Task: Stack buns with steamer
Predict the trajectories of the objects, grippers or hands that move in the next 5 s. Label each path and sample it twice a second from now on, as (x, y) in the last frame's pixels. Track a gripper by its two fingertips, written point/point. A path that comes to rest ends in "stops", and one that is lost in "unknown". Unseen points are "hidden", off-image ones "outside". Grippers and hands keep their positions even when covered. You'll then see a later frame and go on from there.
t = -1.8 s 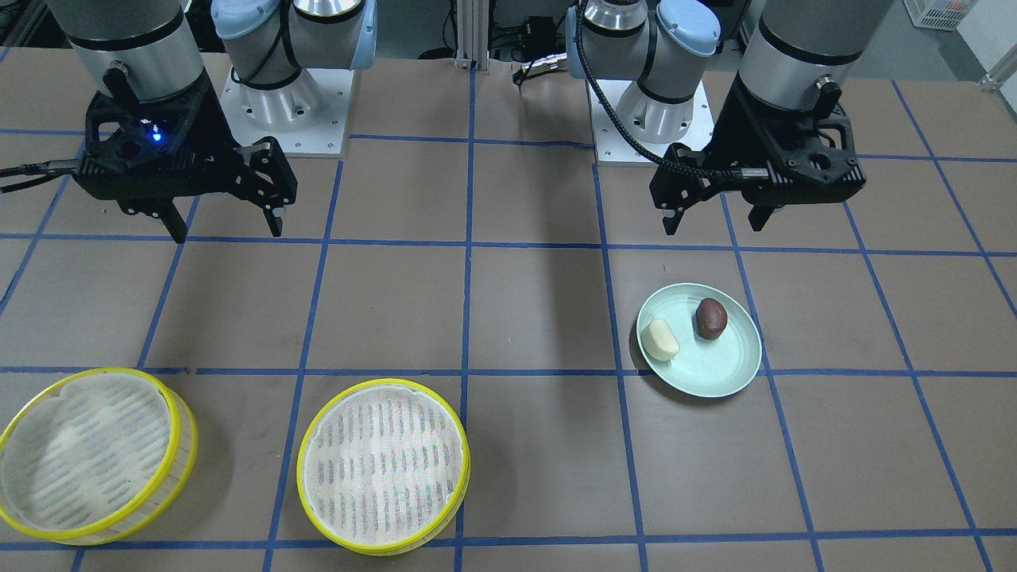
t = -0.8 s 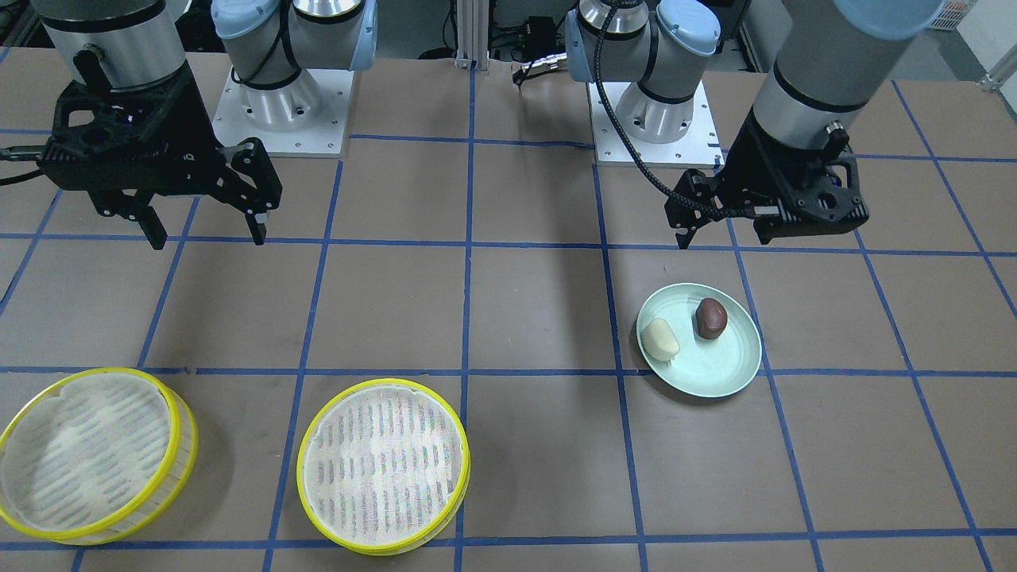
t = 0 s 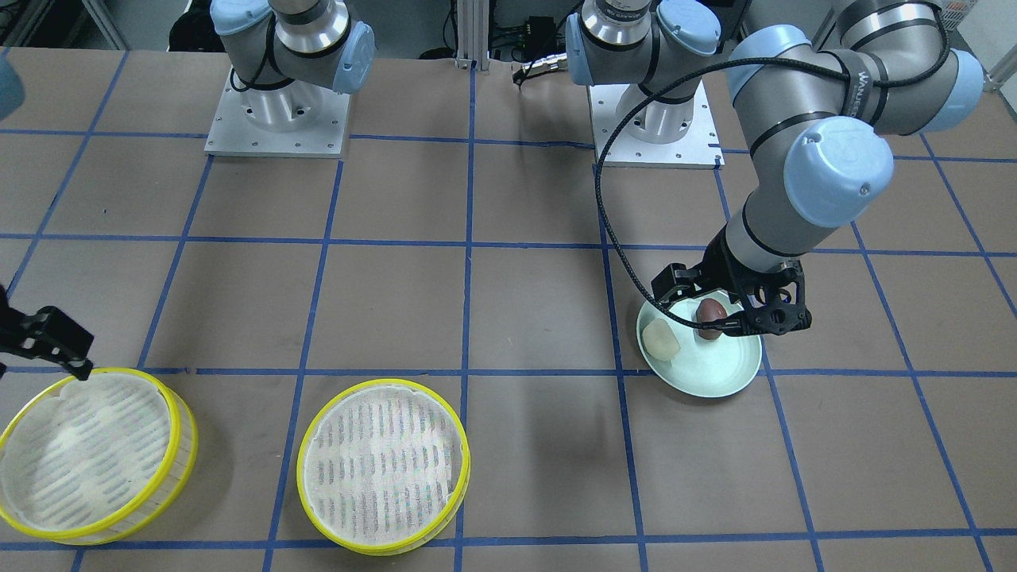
white bun: (659, 338) hidden hidden hidden hidden hidden (620, 411) (567, 420) (498, 431) (430, 443) (391, 439)
yellow steamer tray with cloth liner: (97, 454) (97, 454) (97, 454) (97, 454) (97, 452) (97, 449) (97, 446) (102, 439) (110, 432) (117, 425) (134, 422)
robot's left gripper: (726, 297)/(665, 304) (708, 322)/(651, 329) (699, 336)/(645, 344) (689, 332)/(646, 338) (674, 340)/(663, 341) (685, 365)/(679, 366) (643, 396)/(639, 397) (517, 419)/(513, 420) (440, 432)/(436, 432) (433, 434)/(410, 436) (452, 432)/(393, 437)
robot's right gripper: (87, 372)/(6, 375) (6, 403)/outside (11, 428)/outside (35, 448)/outside (47, 451)/outside (30, 454)/(18, 455) (15, 451)/(9, 451) outside (0, 415)/outside (22, 414)/(15, 413) (44, 414)/(37, 413)

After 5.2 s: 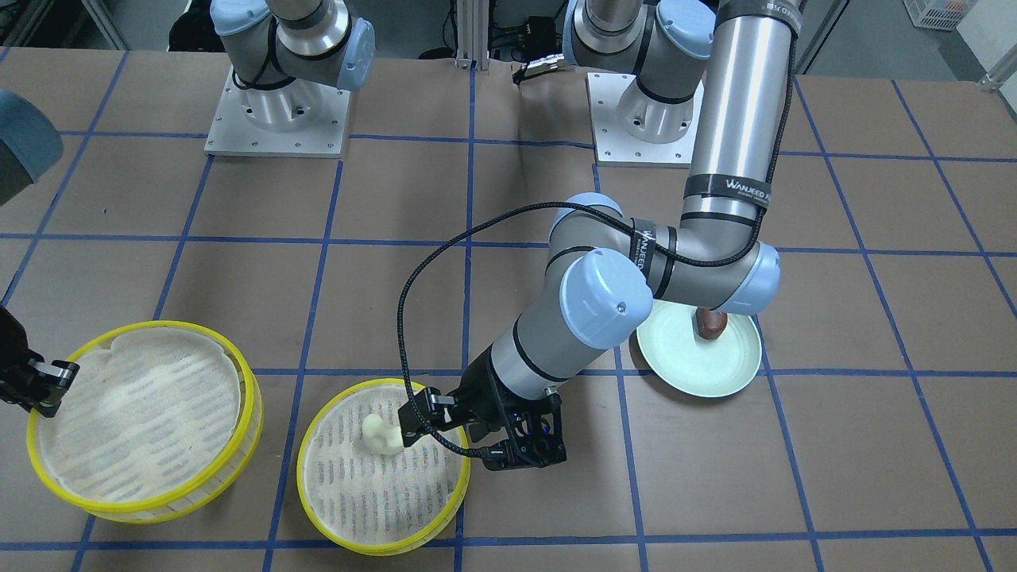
brown bun: (710, 318) hidden hidden (710, 318) (710, 318) (710, 318) (710, 318) (711, 320) (715, 330) (702, 355) (663, 393)
yellow steamer tray with cloth liner: (145, 421) (223, 430) (300, 439) (365, 447) (368, 451) stops
robot's left gripper: (469, 435)/(407, 439) (638, 414)/(570, 420) (800, 366)/(727, 371) (784, 331)/(722, 334) (748, 316)/(693, 318) (731, 320)/(679, 317) (736, 324)/(684, 317) (737, 327)/(685, 319) (723, 342)/(706, 340) (731, 372)/(726, 372) (681, 418)/(677, 419)
robot's right gripper: (54, 410)/(47, 409) (131, 410)/(124, 409) (242, 412)/(236, 410) (289, 414)/(284, 412) (297, 419)/(292, 416) (299, 421)/(293, 419) (300, 421)/(294, 418) (310, 424)/(286, 415) (322, 420)/(262, 398) (300, 309)/(223, 296) (292, 212)/(206, 213)

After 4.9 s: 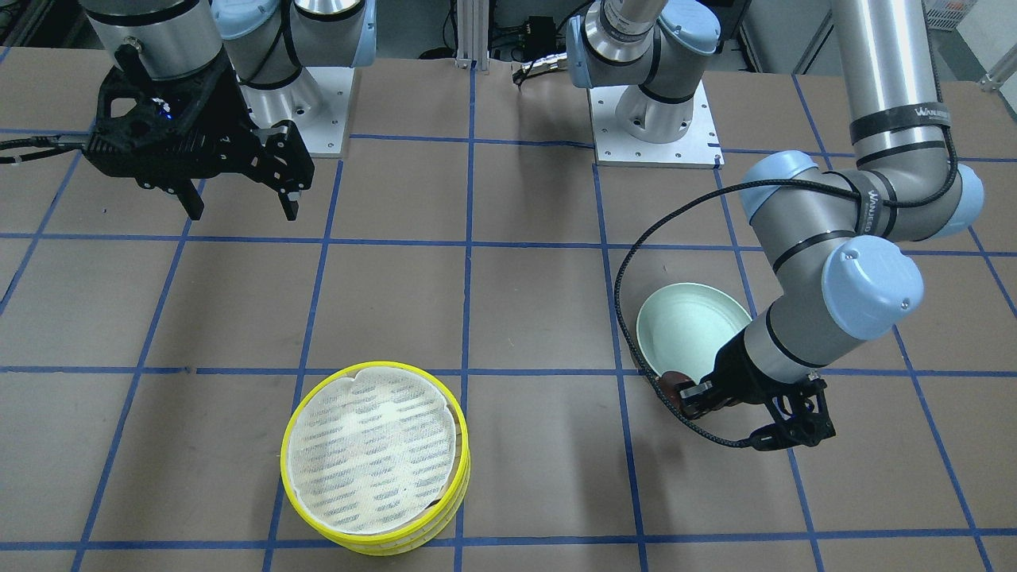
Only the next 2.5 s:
brown bun: (675, 389) (555, 422) (498, 434) (451, 444) (420, 451) (420, 451)
robot's left gripper: (690, 413)/(687, 414) (579, 450)/(576, 451) (464, 437)/(461, 438) (437, 435)/(421, 441) (463, 426)/(408, 440) (589, 424)/(520, 422)
robot's right gripper: (292, 216)/(206, 216) (301, 202)/(214, 209) (298, 199)/(211, 205) (296, 190)/(212, 194) stops

